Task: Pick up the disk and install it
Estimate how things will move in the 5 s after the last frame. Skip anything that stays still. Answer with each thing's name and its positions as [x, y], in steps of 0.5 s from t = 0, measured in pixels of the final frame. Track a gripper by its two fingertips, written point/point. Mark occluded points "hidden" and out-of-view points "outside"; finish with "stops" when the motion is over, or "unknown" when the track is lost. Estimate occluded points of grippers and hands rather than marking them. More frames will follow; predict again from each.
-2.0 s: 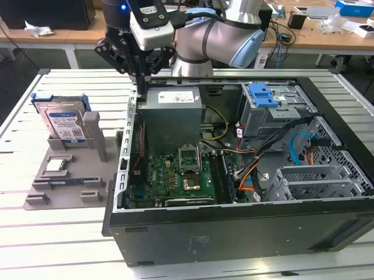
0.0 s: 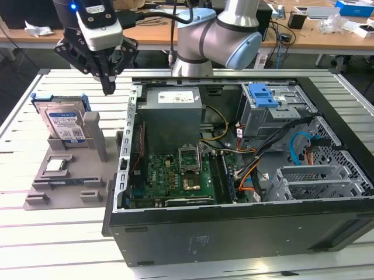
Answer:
gripper: [113, 92]/[112, 92] [106, 92]/[105, 92] [98, 92]/[97, 92] [90, 92]/[90, 92] [83, 92]/[83, 92] [78, 93]/[77, 93] [72, 93]/[72, 93] [67, 93]/[67, 93] [63, 93]/[62, 93] [58, 93]/[57, 93] [53, 93]/[53, 93]

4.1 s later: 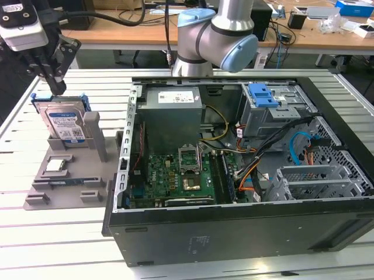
gripper: [61, 93]/[61, 93] [57, 93]/[57, 93] [52, 93]/[52, 93] [46, 93]/[46, 93] [41, 93]/[41, 93] [37, 93]/[37, 93] [33, 93]/[33, 93] [28, 93]/[28, 93] [23, 93]/[23, 93] [19, 94]/[19, 94] [14, 94]/[13, 94]

